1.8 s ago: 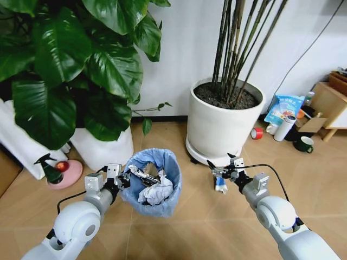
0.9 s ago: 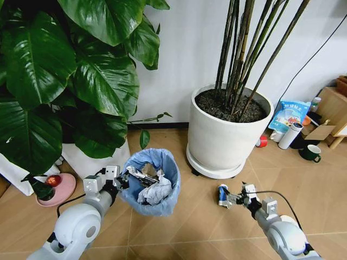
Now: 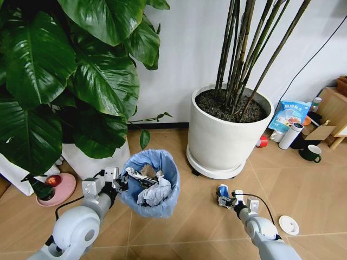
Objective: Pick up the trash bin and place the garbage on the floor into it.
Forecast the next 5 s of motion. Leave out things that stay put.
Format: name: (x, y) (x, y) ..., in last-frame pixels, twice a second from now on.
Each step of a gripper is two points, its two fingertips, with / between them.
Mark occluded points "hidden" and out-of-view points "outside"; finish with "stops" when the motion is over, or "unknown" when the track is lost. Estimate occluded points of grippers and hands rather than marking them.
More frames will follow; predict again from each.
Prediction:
trash bin with blue liner: (150, 183) (149, 181) (147, 179) (144, 181) (143, 180) (140, 177) (138, 175) (131, 175) (124, 175) (124, 174) (125, 173)
crushed blue and white paper cup: (223, 196) (222, 194) (221, 189) (211, 170) (190, 138) (146, 133) (142, 153) (137, 164) (133, 175) (134, 173) (134, 171)
robot's left gripper: (129, 173)/(129, 173) (127, 171)/(127, 171) (126, 170)/(126, 170) (123, 171)/(123, 171) (123, 171)/(123, 171) (119, 168)/(120, 168) (118, 167)/(118, 167) (117, 168)/(117, 168) (102, 168)/(102, 168) stops
robot's right gripper: (230, 193)/(217, 193) (224, 195)/(219, 194) (221, 190)/(220, 190) (213, 174)/(213, 174) (189, 135)/(188, 136) (149, 135)/(149, 136) (145, 154)/(142, 157) (155, 147)/(144, 157) (191, 147)/(175, 156) (195, 171)/(181, 179) (171, 186)/(158, 194)

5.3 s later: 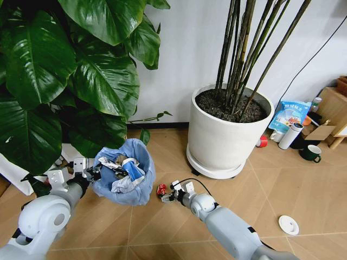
trash bin with blue liner: (125, 172) (125, 171) (126, 172) (127, 172) (131, 176) (137, 180) (142, 185) (153, 181) (154, 179) (151, 179) (149, 178)
crushed blue and white paper cup: (133, 171) (134, 170) (136, 171) (136, 171) (140, 175) (146, 180) (151, 184) (161, 180) (162, 178) (159, 178) (158, 178)
crushed red soda can: (162, 191) (162, 191) (163, 191) (165, 190) (170, 173) (176, 153) (182, 133) (164, 148) (156, 179) (143, 183) (139, 183)
robot's left gripper: (101, 165)/(102, 165) (102, 164)/(102, 164) (104, 164)/(104, 164) (104, 164)/(104, 164) (107, 166)/(107, 166) (115, 172)/(115, 172) (121, 173)/(122, 173) (134, 168)/(134, 168) (134, 167)/(134, 167) (131, 167)/(131, 167) (129, 168)/(129, 168)
robot's right gripper: (172, 187)/(159, 194) (171, 186)/(158, 193) (167, 189)/(158, 194) (165, 191)/(160, 193) (173, 181)/(167, 183) (186, 160)/(180, 162) (184, 133)/(176, 136) (163, 149)/(157, 156) (168, 152)/(155, 164) (193, 139)/(175, 149) (215, 153)/(196, 161)

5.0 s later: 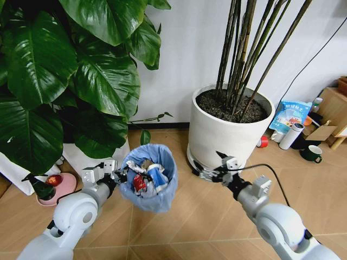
light blue face mask: hidden hidden hidden hidden hidden hidden hidden (255, 257) (244, 253) stops
white plastic cup lid: hidden (289, 225) hidden hidden hidden (267, 211) (254, 206) (241, 201) (232, 198) stops
robot's right gripper: (215, 153)/(196, 161) (235, 163)/(215, 170) (246, 168)/(226, 174) (248, 169)/(228, 174) (249, 171)/(229, 175) (248, 172)/(228, 176) (248, 173)/(228, 177) (249, 174)/(229, 178) (253, 178)/(235, 186) (266, 213)/(254, 229) (264, 249)/outside

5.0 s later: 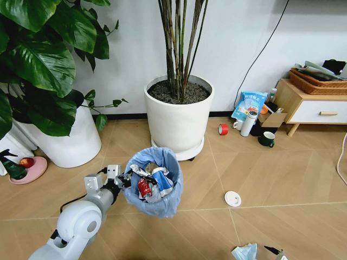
trash bin with blue liner: (153, 182) (152, 183) (152, 184) (153, 184) (154, 186) (155, 187) (155, 188) (155, 190) (156, 188) (155, 185) (153, 183)
crushed blue and white paper cup: (163, 181) (162, 182) (161, 183) (162, 184) (164, 185) (165, 186) (165, 188) (165, 189) (166, 188) (165, 185) (163, 181)
light blue face mask: (245, 254) (243, 254) (240, 254) (238, 249) (239, 220) (233, 173) (213, 146) (185, 147) (164, 162) (155, 178) (151, 189)
robot's right gripper: (264, 249)/outside (254, 252)/outside (248, 254)/outside (244, 254)/(244, 254) (244, 244)/(243, 245) (238, 169)/(238, 169) (221, 148)/(221, 148) (191, 143)/(191, 143) (172, 160)/(172, 160) (165, 159)/(159, 168) (191, 136)/(177, 148)

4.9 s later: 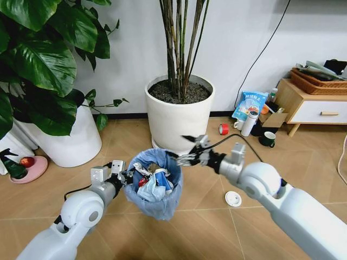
white plastic cup lid: (233, 199) (233, 199) (233, 199) (233, 199) (233, 199) (233, 199) (233, 199) (235, 186) (228, 156) (199, 143) (167, 149)
robot's right gripper: (181, 138)/(168, 151) (240, 146)/(223, 151) (261, 186)/(245, 188) (255, 194)/(241, 196) (247, 195)/(237, 196) (240, 196)/(234, 196) (238, 198)/(238, 198) (240, 193)/(240, 193) (239, 153)/(239, 153) (207, 130)/(207, 130) (169, 142)/(169, 142)

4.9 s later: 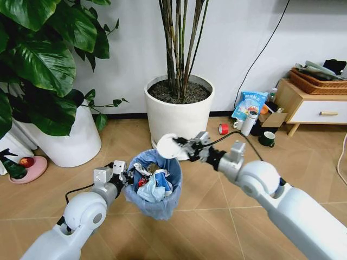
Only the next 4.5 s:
white plastic cup lid: (169, 146) (161, 158) (154, 166) (152, 165) stops
robot's right gripper: (176, 139)/(176, 139) (161, 154)/(157, 158) (172, 141)/(159, 153) (215, 129)/(195, 138) (242, 150)/(220, 156) (241, 155)/(217, 161) (240, 157)/(216, 163) (239, 157)/(216, 163) (237, 160)/(214, 166) (237, 160)/(214, 166)

